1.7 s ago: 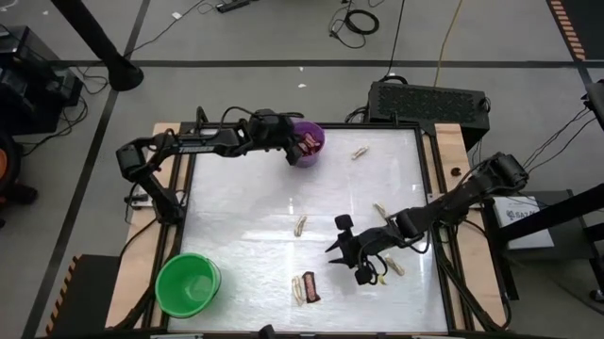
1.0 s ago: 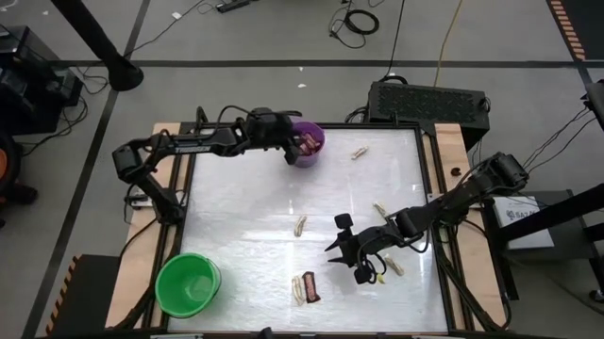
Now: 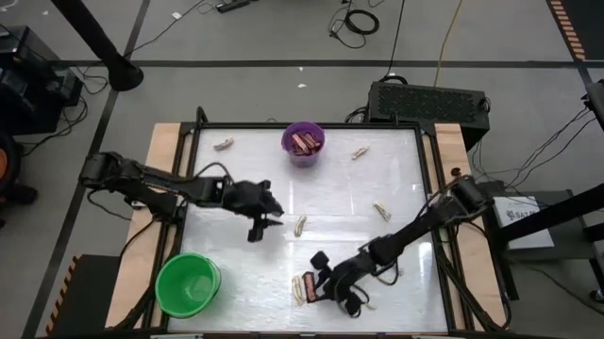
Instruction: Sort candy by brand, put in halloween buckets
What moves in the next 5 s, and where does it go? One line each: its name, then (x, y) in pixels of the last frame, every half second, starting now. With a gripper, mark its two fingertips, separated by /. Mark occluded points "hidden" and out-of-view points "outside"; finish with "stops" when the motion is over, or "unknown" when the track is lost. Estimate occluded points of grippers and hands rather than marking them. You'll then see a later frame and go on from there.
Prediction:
brown wrapped candy bar: (311, 287) (311, 287) (311, 287) (311, 287) (311, 287) (311, 286) (311, 286) (311, 286) (310, 287) (303, 260) (301, 191)
robot's right gripper: (318, 298)/(313, 291) (316, 304)/(306, 292) (319, 301)/(311, 291) (316, 295)/(316, 294) (317, 289)/(317, 289) (322, 287)/(320, 283) (324, 301)/(323, 281) (320, 304)/(318, 284) (319, 296)/(318, 291) (315, 279)/(315, 279) (298, 192)/(298, 192)

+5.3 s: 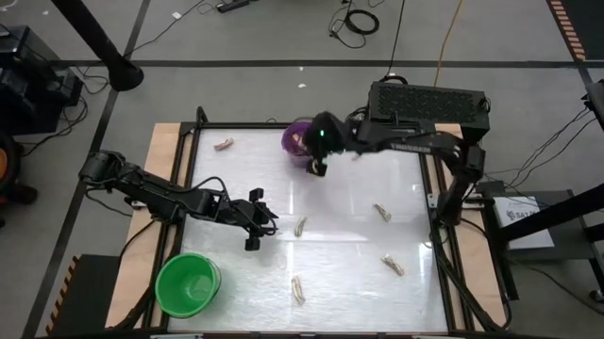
gold wrapped candy: (300, 226) (300, 226) (300, 226) (300, 226) (300, 226) (300, 226) (300, 226) (281, 226) hidden hidden (195, 278)
robot's left gripper: (278, 218)/(278, 229) (278, 217)/(278, 228) (278, 217)/(277, 228) (287, 222)/(286, 233) (300, 217)/(303, 226) (299, 218)/(303, 227) (300, 220)/(301, 223) (293, 221)/(293, 222) (240, 250)/(240, 250) (209, 274)/(209, 274) (195, 273)/(195, 273)
robot's right gripper: (306, 148)/(306, 148) (306, 136)/(306, 135) (308, 139)/(311, 133) (331, 197)/(331, 189) (337, 246)/(335, 237) (337, 253)/(335, 244) stops

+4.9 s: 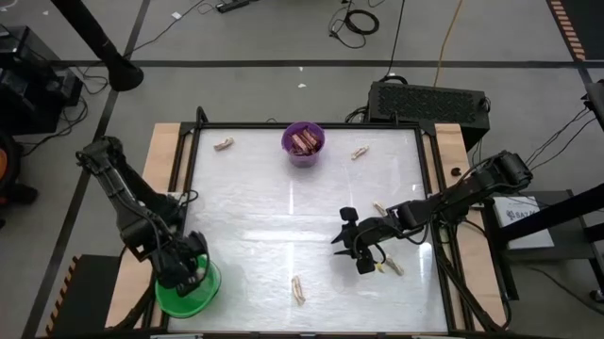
gold wrapped candy: (381, 211) (381, 211) (381, 211) (381, 211) hidden hidden hidden hidden hidden hidden (340, 233)
robot's left gripper: (196, 274)/(196, 274) (193, 268)/(195, 272) (208, 265)/(210, 271) (262, 249)/(262, 256) (301, 233)/(300, 240) (305, 225)/(304, 232) (305, 228)/(304, 234) (305, 227)/(304, 234) (304, 228)/(304, 235) (305, 228)/(305, 235) (319, 232)/(317, 239)
robot's right gripper: (334, 253)/(332, 244) (334, 253)/(332, 244) (334, 253)/(332, 244) (334, 253)/(332, 244) (365, 208)/(368, 201) (384, 207)/(388, 200) (385, 211)/(389, 205) (379, 209)/(382, 204) (381, 215)/(384, 211) (380, 211)/(380, 211) (341, 229)/(341, 229)

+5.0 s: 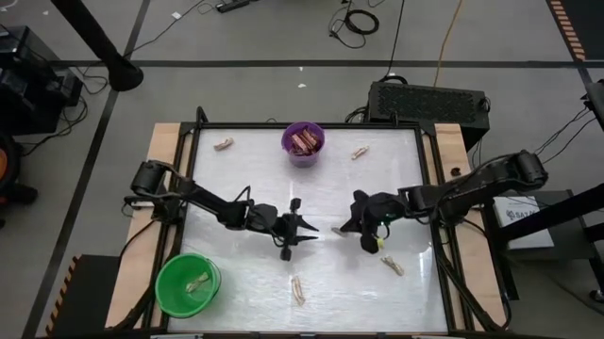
gold wrapped candy: (340, 233) (335, 237) (333, 237) (333, 237) (332, 237) (330, 234) (302, 236) hidden hidden hidden hidden
robot's left gripper: (319, 232)/(317, 239) (323, 234)/(320, 248) (324, 226)/(321, 243) (324, 224)/(322, 239) (324, 230)/(323, 238) (323, 233)/(323, 233) (308, 226)/(308, 226) (242, 253)/(242, 253) (200, 272)/(200, 273) (190, 274)/(190, 276) (194, 265)/(196, 270)

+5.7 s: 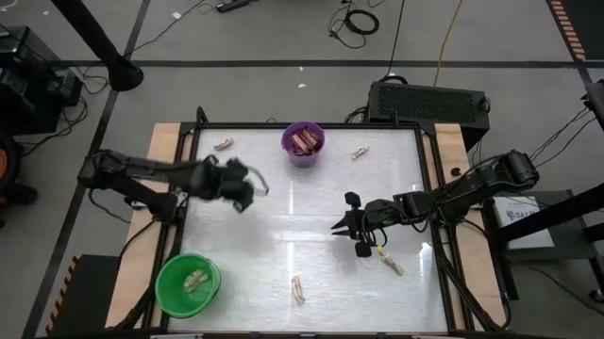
green plastic bucket: (188, 285) (188, 285) (188, 285) (187, 281) (187, 276) stops
robot's left gripper: (235, 178)/(239, 182) (231, 144)/(235, 147) (230, 135)/(238, 141) (228, 133)/(236, 139) (225, 138)/(232, 145) (218, 146)/(225, 154) (212, 144)/(219, 153) (212, 144)/(218, 153) (213, 146)/(217, 151) (214, 151)/(214, 152) (220, 182)/(220, 182)

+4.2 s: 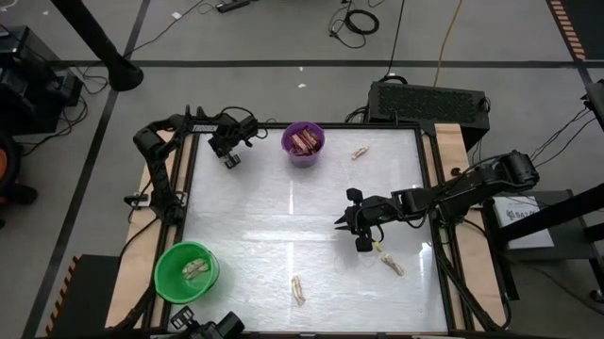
robot's left gripper: (214, 148)/(215, 149) (216, 159)/(216, 159) (213, 203)/(213, 203) (183, 248)/(183, 248) (174, 269)/(174, 269) (168, 267)/(170, 272) (212, 266)/(213, 272) (280, 244)/(278, 251) (307, 255)/(304, 261) (312, 257)/(309, 263) (312, 257)/(309, 263)
robot's right gripper: (336, 228)/(335, 224) (335, 228)/(335, 224) (335, 228)/(335, 224) (335, 228)/(335, 224) (335, 228)/(335, 224) (335, 228)/(335, 224) (334, 228)/(334, 224) (363, 243)/(364, 239) (392, 260)/(393, 256) (393, 268)/(398, 257) (395, 267)/(398, 259)

